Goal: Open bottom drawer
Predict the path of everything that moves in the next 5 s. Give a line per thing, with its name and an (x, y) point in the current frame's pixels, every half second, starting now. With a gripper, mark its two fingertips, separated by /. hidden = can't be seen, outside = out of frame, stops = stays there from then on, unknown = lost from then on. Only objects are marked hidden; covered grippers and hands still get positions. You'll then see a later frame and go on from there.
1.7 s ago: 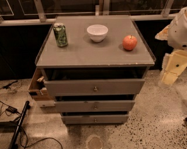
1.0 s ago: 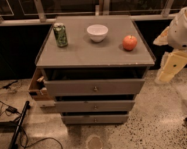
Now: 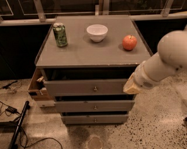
robot gripper with yellow fingers: (124, 88)/(124, 91) (124, 88)/(124, 91) (123, 94)/(124, 97) (123, 104)/(124, 107) (123, 114)/(124, 117) (121, 120)/(122, 122) (119, 125)/(120, 127) (117, 128)/(118, 132) (117, 127)/(118, 133) (117, 127)/(117, 135) (116, 120)/(116, 139)

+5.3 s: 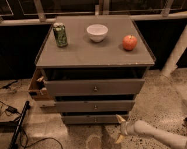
robot gripper with yellow fingers: (116, 115)/(116, 143) (115, 113)/(114, 139) (114, 112)/(113, 137) (114, 112)/(112, 134) (114, 112)/(111, 132) (114, 113)/(111, 131) (114, 113)/(110, 131) (114, 113)/(111, 132) (114, 113)/(111, 132) (114, 113)/(112, 133) (115, 113)/(112, 134)

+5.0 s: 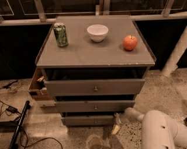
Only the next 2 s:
gray bottom drawer with brass knob: (95, 119) (95, 120) (95, 122) (95, 125) (95, 128)
robot gripper with yellow fingers: (115, 113)/(112, 134) (117, 115)/(116, 137) (120, 119)/(120, 142) (120, 124)/(125, 146) (121, 132)/(131, 148)

